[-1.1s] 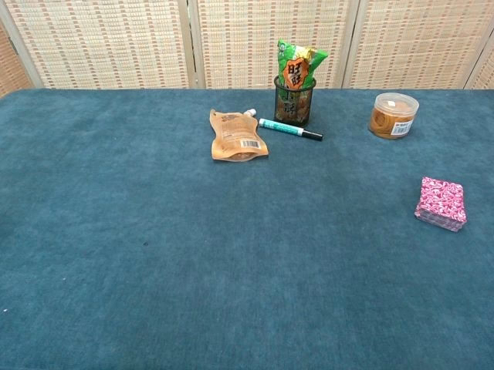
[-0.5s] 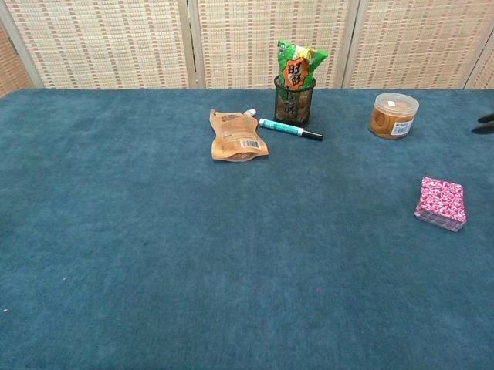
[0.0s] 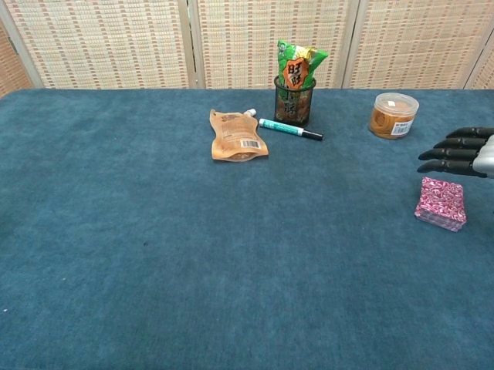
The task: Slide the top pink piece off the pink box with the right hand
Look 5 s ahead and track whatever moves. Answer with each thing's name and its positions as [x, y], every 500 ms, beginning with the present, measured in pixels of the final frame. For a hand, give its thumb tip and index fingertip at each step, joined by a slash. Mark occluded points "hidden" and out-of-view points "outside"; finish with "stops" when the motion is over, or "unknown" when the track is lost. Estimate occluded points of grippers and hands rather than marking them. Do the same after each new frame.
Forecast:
pink patterned card stack: [442, 200] [442, 200] [441, 200] [440, 199] [440, 197] [442, 201] [442, 200] [438, 194] [413, 200] [379, 240] [370, 243]
five-fingered robot hand: [492, 205]/[417, 170] [473, 219]/[404, 186] [463, 218]/[406, 193] [461, 216]/[407, 192] [461, 212]/[408, 188] [462, 213]/[416, 193] [462, 213]/[418, 194] [458, 207]/[413, 188] [435, 212]/[387, 192] [403, 247]/[349, 224] [416, 235]/[340, 198]

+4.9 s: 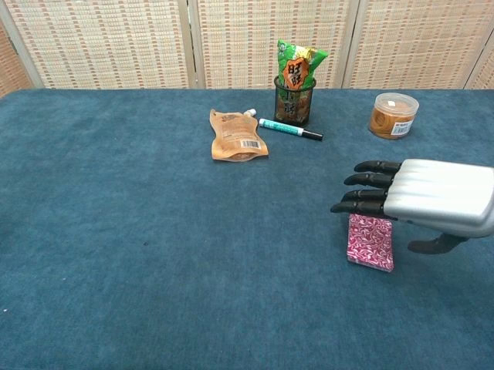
pink patterned card stack: hidden [439, 204] [439, 204] [439, 204] [440, 204] [440, 204] [440, 202] [436, 195] [441, 223] [461, 266] [459, 277]
five-fingered robot hand: [408, 246]/[330, 210] [445, 213]/[371, 178] [476, 214]/[404, 182] [461, 216]/[412, 199] [458, 217]/[415, 199] [457, 216]/[417, 198] [457, 214]/[416, 196] [453, 207]/[410, 189] [465, 234]/[410, 214] [489, 275]/[427, 253] [492, 280]/[411, 245]

